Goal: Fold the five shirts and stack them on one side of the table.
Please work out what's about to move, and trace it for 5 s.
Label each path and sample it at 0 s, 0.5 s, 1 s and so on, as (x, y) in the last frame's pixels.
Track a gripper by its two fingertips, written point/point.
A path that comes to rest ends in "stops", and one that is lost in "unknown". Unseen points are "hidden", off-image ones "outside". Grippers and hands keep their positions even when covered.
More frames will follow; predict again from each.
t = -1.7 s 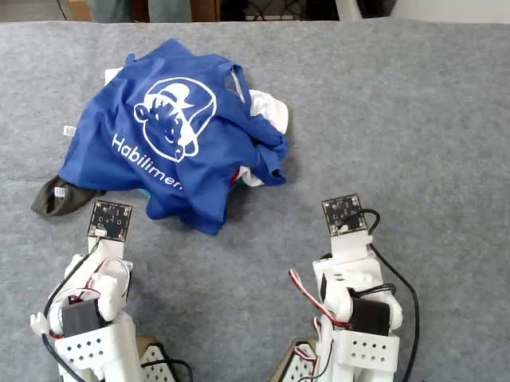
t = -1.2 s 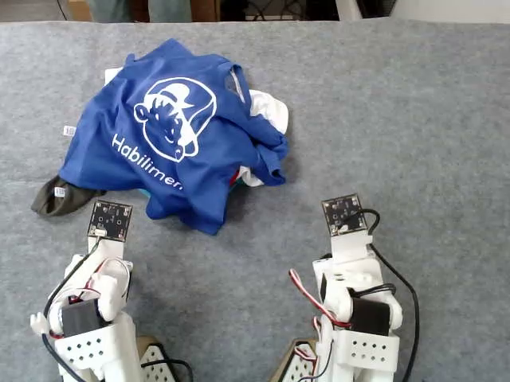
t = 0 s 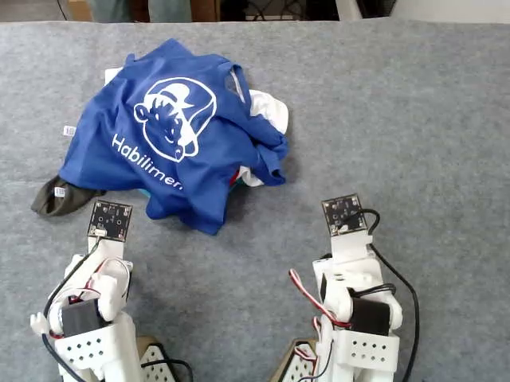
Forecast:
left gripper: (105, 271)/(113, 271) (102, 245)/(119, 247) (99, 220)/(124, 222) (114, 183)/(147, 184) (143, 153)/(183, 138) (150, 151)/(163, 147) (121, 154)/(130, 153) (72, 202)/(84, 196) (67, 230)/(81, 223) (68, 235)/(82, 227) (71, 233)/(84, 226)
right gripper: (347, 264)/(339, 266) (347, 264)/(339, 266) (347, 264)/(339, 266) (347, 264)/(339, 266) (347, 264)/(339, 266) (347, 264)/(339, 266) (347, 264)/(339, 266) (347, 264)/(339, 266) (351, 237)/(341, 240) (295, 177)/(275, 187) (250, 149)/(226, 161)

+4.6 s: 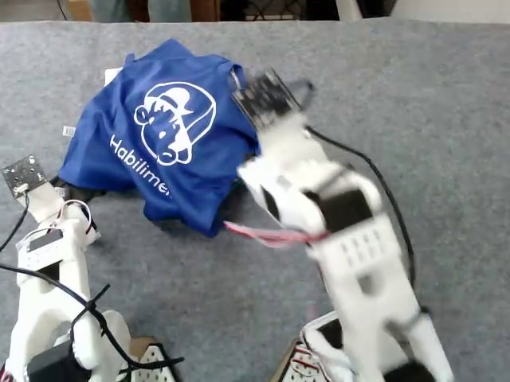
blue printed shirt: (177, 138) (177, 138) (177, 138) (178, 139) (182, 138) (253, 99) (303, 130) (348, 178) (357, 188) stops
red shirt: hidden hidden hidden hidden hidden (185, 131) (187, 131) (189, 131) (137, 135) (71, 140) (32, 145)
left gripper: (68, 235)/(82, 227) (71, 233)/(85, 226) (75, 232)/(88, 224) (75, 230)/(88, 223) (75, 230)/(88, 223) (64, 231)/(80, 222) (105, 195)/(132, 184) (158, 149)/(200, 138) (114, 137)/(146, 128) (45, 134)/(61, 128) (23, 135)/(35, 131)
right gripper: (280, 163)/(259, 175) (242, 145)/(217, 158) (204, 127)/(175, 140) (186, 142)/(177, 147) (203, 113)/(195, 117) (305, 49)/(296, 51) (330, 95)/(321, 97) (335, 170)/(326, 171) (336, 186)/(328, 187) stops

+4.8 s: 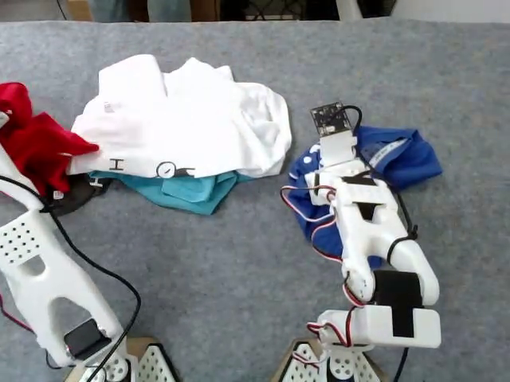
white shirt: (182, 123) (183, 123) (184, 123) (183, 122) (114, 121) (79, 137) (56, 158) (53, 165) (50, 172) (47, 179) (44, 187)
teal shirt: (183, 163) (183, 163) (183, 163) (186, 163) (117, 155) (79, 163) (54, 177) (55, 178) (56, 179) (57, 183) (58, 188)
dark olive shirt: (127, 151) (127, 151) (127, 151) (127, 151) (135, 137) (136, 132) (134, 129) (127, 128) (121, 127) (100, 126) (77, 124)
left gripper: (4, 131)/(10, 127) (52, 140)/(72, 135) (100, 149)/(133, 143) (116, 145)/(130, 142) (36, 111)/(44, 108) outside outside outside (134, 122)/(142, 119) (98, 136)/(106, 137) (54, 155)/(62, 159)

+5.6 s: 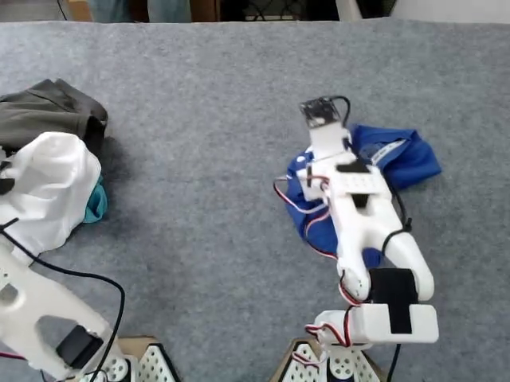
blue printed shirt: (356, 186) (237, 166) (186, 137) (282, 159) (324, 184) (351, 205) (362, 213) (362, 213) (362, 213) (362, 213) (366, 201)
left gripper: (0, 177)/(8, 185) outside outside outside (28, 153)/(57, 145) (121, 181)/(161, 173) (161, 193)/(203, 186) (147, 188)/(163, 184) (146, 185)/(154, 182) stops
right gripper: (328, 182)/(320, 184) (220, 111)/(212, 117) (251, 57)/(242, 61) (364, 159)/(358, 165) (423, 206)/(415, 215) (461, 244)/(444, 262) (425, 201)/(404, 219) (331, 138)/(312, 158) (294, 142)/(284, 154) (290, 145)/(284, 153) (324, 110)/(317, 115)

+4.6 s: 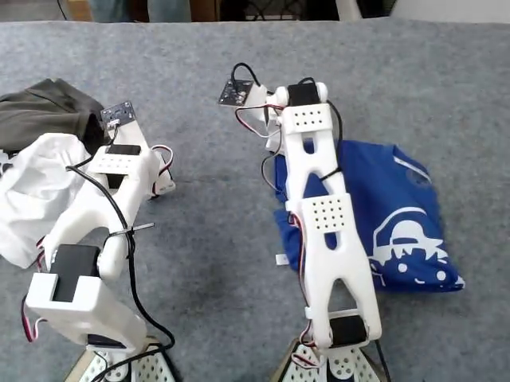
blue printed shirt: (362, 213) (367, 198) (388, 201) (392, 206) (390, 206) (384, 193) (370, 162) (355, 130) (323, 115) (301, 187) (315, 202)
left gripper: (147, 185)/(155, 181) (147, 185)/(155, 181) (171, 177)/(184, 174) (243, 169)/(270, 171) (281, 181)/(301, 189) (276, 168)/(288, 174) (251, 111)/(263, 116) (227, 54)/(237, 57) (97, 68)/(114, 77) (102, 134)/(119, 139) (45, 172)/(61, 181)
right gripper: (290, 146)/(284, 152) (333, 101)/(326, 106) (465, 141)/(458, 145) (488, 169)/(482, 175) (481, 170)/(475, 176) (485, 146)/(478, 151) (493, 84)/(486, 87) (502, 22)/(493, 24) outside (508, 17)/(507, 22) (508, 215)/(508, 224)

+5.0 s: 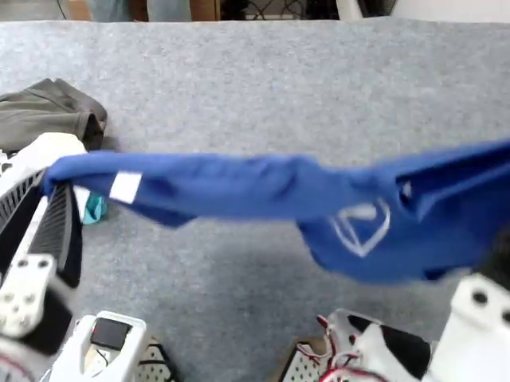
blue printed shirt: (315, 202) (305, 175) (296, 149) (287, 122) (288, 147) (289, 168) (288, 169) stops
left gripper: (45, 172)/(61, 181) (78, 134)/(91, 140) (110, 95)/(121, 99) (142, 57)/(151, 57) (152, 123)/(160, 124) (159, 177)/(169, 178) (159, 185)/(172, 187) (158, 193)/(175, 197) (158, 191)/(178, 196) (162, 153)/(182, 155) (164, 143)/(183, 144)
right gripper: (508, 215)/(508, 224) (475, 147)/(470, 154) (439, 80)/(432, 83) (404, 12)/(394, 13) (393, 88)/(384, 91) (384, 156)/(375, 161) (383, 186)/(372, 193) (382, 216)/(369, 225) (382, 233)/(368, 243) (389, 197)/(373, 207) (390, 149)/(370, 156)

